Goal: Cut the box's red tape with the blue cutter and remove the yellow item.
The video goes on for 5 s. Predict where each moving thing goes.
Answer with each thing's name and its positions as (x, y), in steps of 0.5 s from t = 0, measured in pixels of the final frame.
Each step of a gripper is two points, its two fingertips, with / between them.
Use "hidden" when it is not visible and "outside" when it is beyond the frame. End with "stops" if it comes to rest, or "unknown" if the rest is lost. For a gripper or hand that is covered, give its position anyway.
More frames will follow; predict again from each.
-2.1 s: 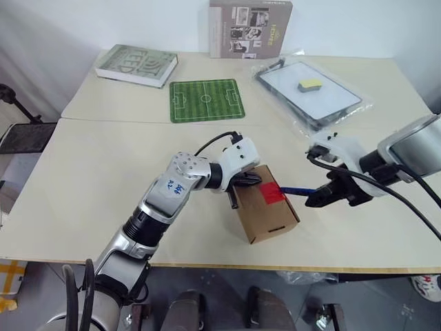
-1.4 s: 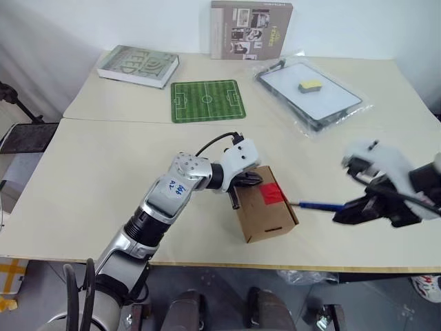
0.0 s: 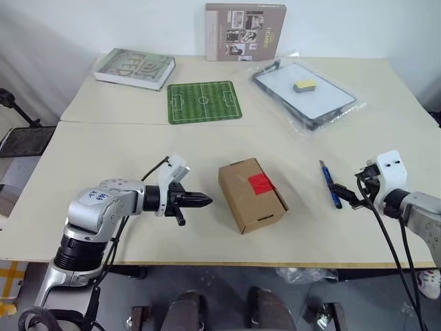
cardboard box with red tape: (252, 196) (250, 195) (250, 194) (248, 189) (247, 196) (245, 203) (245, 205) (244, 205) (248, 206) (250, 208) (251, 208)
left gripper: (212, 201)/(212, 199) (222, 202)/(221, 199) (229, 198)/(227, 196) (227, 186)/(226, 184) (226, 195)/(224, 193) (223, 204)/(221, 202) (231, 196)/(230, 194) (240, 193)/(239, 191) stops
right gripper: (329, 187)/(354, 175) (296, 178)/(308, 172) (272, 183)/(274, 180) (269, 188)/(271, 184) (268, 195)/(270, 191) (267, 205)/(269, 201) (275, 192)/(294, 176) (269, 202)/(292, 184) (275, 217)/(292, 199) (269, 212)/(281, 191) (276, 212)/(291, 192)

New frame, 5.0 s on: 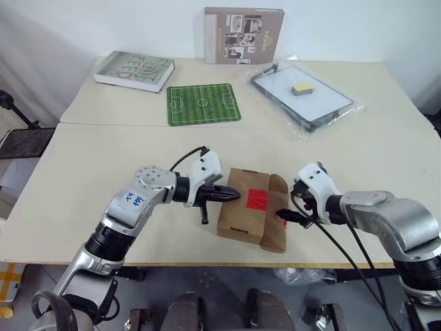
cardboard box with red tape: (251, 208) (248, 208) (243, 209) (241, 208) (245, 205) (255, 193) (266, 181) (271, 175) (272, 176) (273, 175) (269, 179)
blue cutter: hidden (327, 185) hidden (316, 182) (321, 182) (326, 184) (331, 185) stops
left gripper: (240, 196)/(239, 194) (242, 197)/(241, 195) (243, 199)/(241, 197) (241, 197)/(240, 194) (241, 194)/(240, 192) (242, 190)/(241, 188) (243, 186)/(242, 184) (243, 189)/(242, 187) (256, 173)/(255, 170) (255, 176)/(253, 173) (238, 188)/(237, 185)
right gripper: (276, 212)/(291, 192) (275, 196)/(276, 194) (258, 199)/(260, 197) (254, 204)/(256, 202) (259, 208)/(260, 205) (267, 188)/(269, 186) (276, 169)/(277, 167) (277, 157)/(279, 155) (279, 157)/(282, 155) (282, 154)/(284, 152) (292, 153)/(296, 147)

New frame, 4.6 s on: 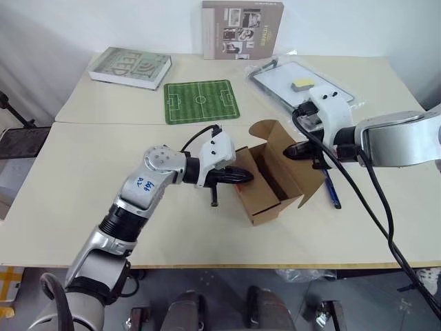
cardboard box with red tape: (273, 174) (268, 180) (266, 187) (267, 189) (274, 186) (277, 186) (278, 187) (279, 190) (275, 192) (278, 194) (275, 194)
yellow and white soft ball: hidden (249, 201) (247, 202) (247, 204) (247, 205) (249, 205) (251, 205) (247, 199) (199, 159) (145, 163) (133, 166)
left gripper: (254, 178)/(252, 175) (235, 191)/(233, 188) (226, 202)/(224, 200) (223, 205)/(222, 203) (190, 189)/(189, 187) (243, 172)/(238, 139) (245, 219)/(251, 188) (247, 205)/(249, 188) (203, 163)/(200, 150) (154, 164)/(150, 154) (148, 170)/(123, 150)
right gripper: (283, 153)/(285, 151) (295, 153)/(298, 146) (292, 176)/(295, 167) (278, 182)/(300, 172) (307, 170)/(334, 157) (325, 175)/(348, 154) (323, 197)/(347, 176) (328, 196)/(355, 175) (313, 185)/(332, 158) (306, 170)/(317, 136) (313, 168)/(322, 135)

